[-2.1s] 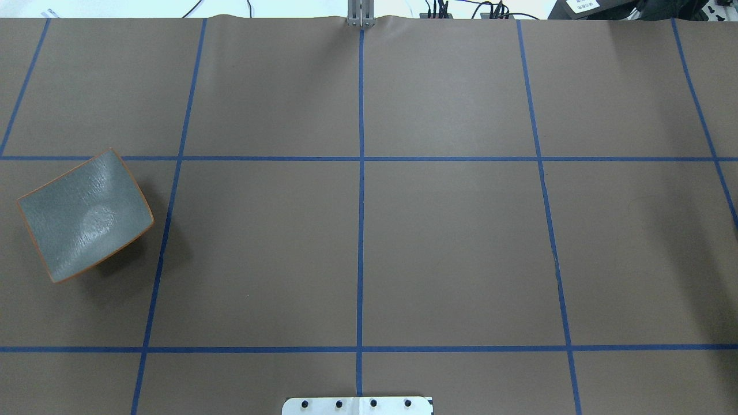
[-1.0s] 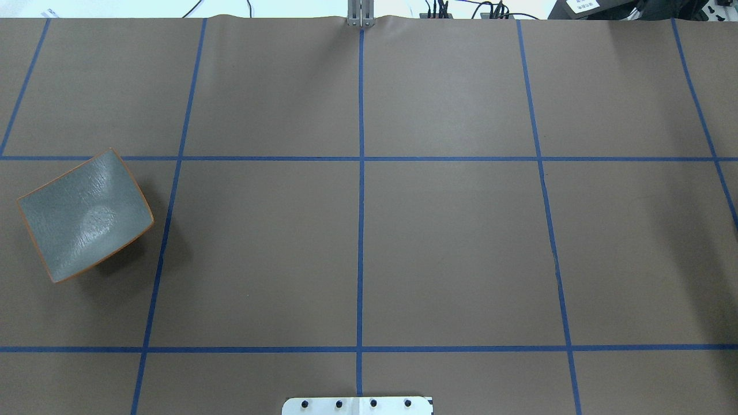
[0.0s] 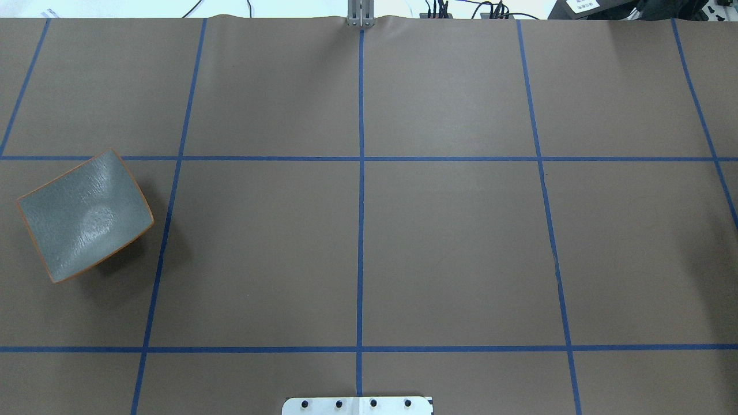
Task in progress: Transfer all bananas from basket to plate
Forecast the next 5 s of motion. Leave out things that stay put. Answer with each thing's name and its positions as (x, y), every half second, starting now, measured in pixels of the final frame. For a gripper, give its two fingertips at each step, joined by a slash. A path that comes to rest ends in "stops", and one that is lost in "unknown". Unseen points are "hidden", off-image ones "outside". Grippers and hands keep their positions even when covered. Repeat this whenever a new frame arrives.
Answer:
yellow banana: hidden hidden hidden hidden hidden hidden hidden hidden hidden (699, 150) (623, 149)
robot's left gripper: outside outside outside outside outside outside outside outside outside outside (73, 110)/(113, 102)
robot's right gripper: outside outside outside outside outside outside outside outside outside (726, 181)/outside (578, 160)/(593, 164)

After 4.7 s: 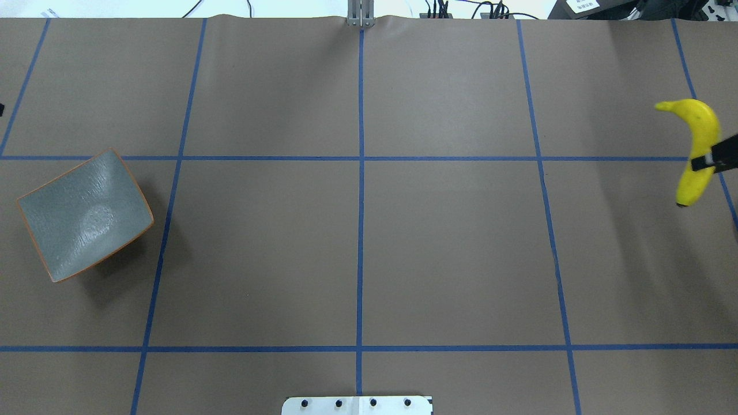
yellow banana: (699, 150) (574, 148) (495, 168) (422, 190) (378, 203) (372, 200) (367, 199) (366, 200) (356, 201) (281, 188) (174, 173)
robot's left gripper: outside/(20, 111) (128, 114)/(169, 105) (215, 113)/(255, 98) (289, 125)/(329, 107) (336, 140)/(371, 126) (348, 158)/(388, 138) (358, 172)/(399, 151) (373, 172)/(391, 162) (366, 174)/(384, 163) (292, 161)/(308, 150) (178, 154)/(193, 145)
robot's right gripper: (670, 163)/(685, 166) (521, 166)/(536, 172) (419, 195)/(436, 201) (371, 215)/(389, 221) (366, 216)/(384, 223) (360, 215)/(378, 221) (356, 212)/(375, 219) (356, 211)/(374, 217) (365, 200)/(404, 212) (414, 196)/(452, 208) (430, 195)/(467, 208)

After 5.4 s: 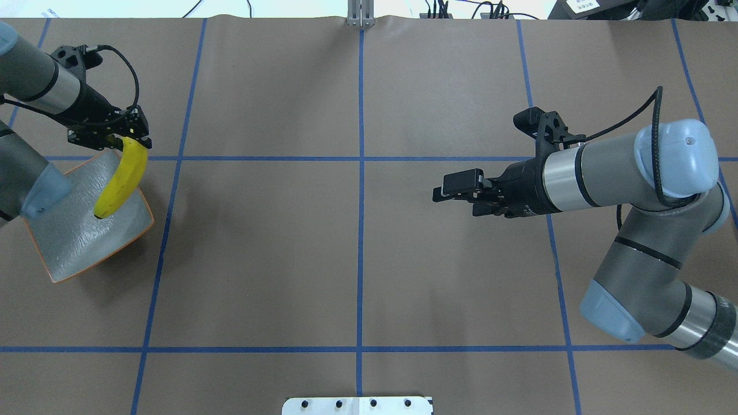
yellow banana: (125, 174) (106, 186) (88, 198) (81, 205) (86, 208) (93, 211) stops
robot's left gripper: (135, 153)/(152, 147) (78, 162)/(100, 162) (81, 182)/(102, 182) (89, 192)/(110, 192) (89, 191)/(110, 192) (89, 186)/(118, 187) (82, 173)/(131, 174) (102, 169)/(150, 169) (106, 172)/(154, 169) (107, 173)/(155, 170) (115, 178)/(163, 173)
robot's right gripper: (435, 196)/(471, 210) (437, 195)/(473, 208) (441, 196)/(477, 210) (442, 197)/(478, 210) (442, 196)/(478, 210) (444, 196)/(480, 210) (471, 194)/(506, 208) (589, 188)/(624, 198) (701, 210)/outside outside outside

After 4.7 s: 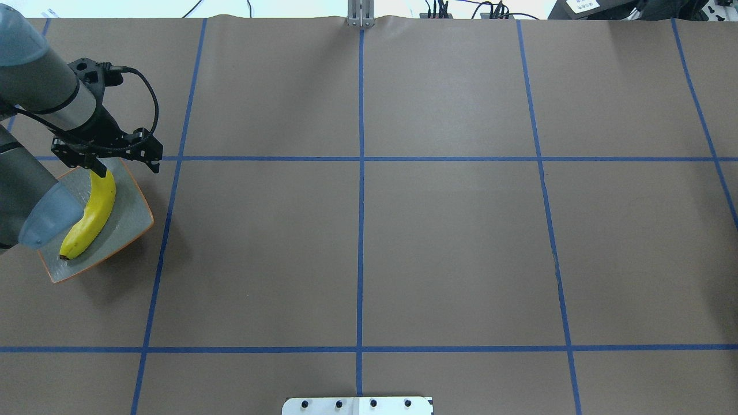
yellow banana: hidden hidden hidden hidden hidden hidden hidden hidden hidden (655, 150) (511, 166)
robot's left gripper: (109, 174)/(157, 171) (116, 179)/(164, 174) (119, 184)/(167, 179) (121, 186)/(168, 182) (122, 188)/(169, 183) (122, 188)/(169, 183) (125, 187)/(172, 181) (129, 186)/(175, 179) (137, 182)/(183, 175) (168, 175)/(211, 167) (241, 182)/(283, 175)
robot's right gripper: outside outside outside outside outside outside outside outside outside (672, 139)/(689, 139) (486, 139)/(503, 143)

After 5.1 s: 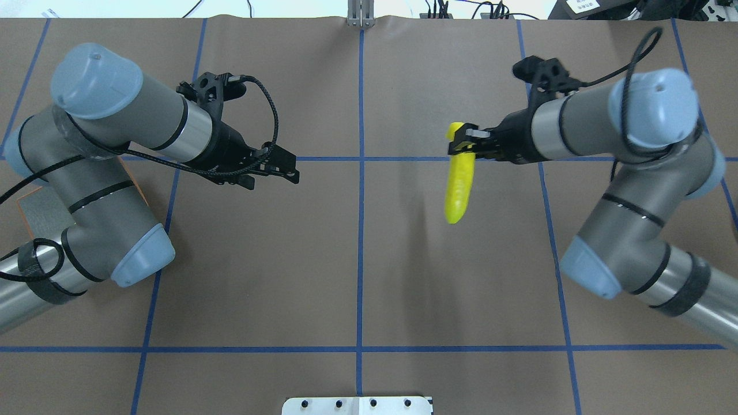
yellow banana: (460, 172) (400, 198) (382, 202) (372, 204) (370, 204) (369, 203) (361, 203) (319, 194) (235, 178) (145, 146) (92, 131)
robot's left gripper: (254, 184)/(295, 178) (301, 190)/(338, 190) (331, 209)/(365, 214) (342, 213)/(376, 219) (349, 220)/(381, 226) (358, 223)/(385, 228) (368, 229)/(383, 230) (349, 223)/(363, 222) (240, 196)/(253, 194) (140, 172)/(153, 174) (91, 157)/(106, 161)
robot's right gripper: (454, 149)/(470, 153) (387, 175)/(405, 181) (373, 175)/(391, 182) (363, 177)/(381, 184) (361, 177)/(379, 183) (360, 177)/(378, 184) (359, 175)/(385, 185) (371, 172)/(410, 186) (419, 160)/(456, 176) (453, 156)/(490, 171) (526, 155)/(564, 158)

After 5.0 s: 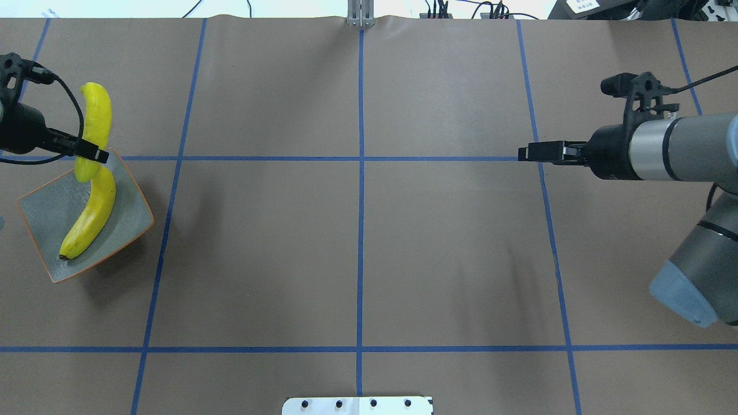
yellow banana: (93, 130) (61, 133) (25, 126) (26, 158) (37, 200) (37, 208) (43, 215) (47, 218) (69, 218) stops
robot's left gripper: (93, 156)/(108, 160) (62, 159)/(77, 164) (19, 155)/(37, 163) (9, 188)/(27, 199) (23, 214)/(40, 226) (17, 218)/(35, 230) (25, 224)/(41, 236) (27, 227)/(44, 240) (17, 215)/(56, 247) (51, 211)/(90, 240) (86, 207)/(127, 231)
robot's right gripper: (522, 155)/(560, 158) (578, 159)/(617, 155) (594, 157)/(633, 151) (600, 159)/(639, 155) (601, 158)/(640, 153) (602, 159)/(641, 154) (601, 160)/(640, 155) (601, 160)/(640, 154) (603, 160)/(642, 156) (609, 163)/(648, 162) (666, 168)/(709, 172)

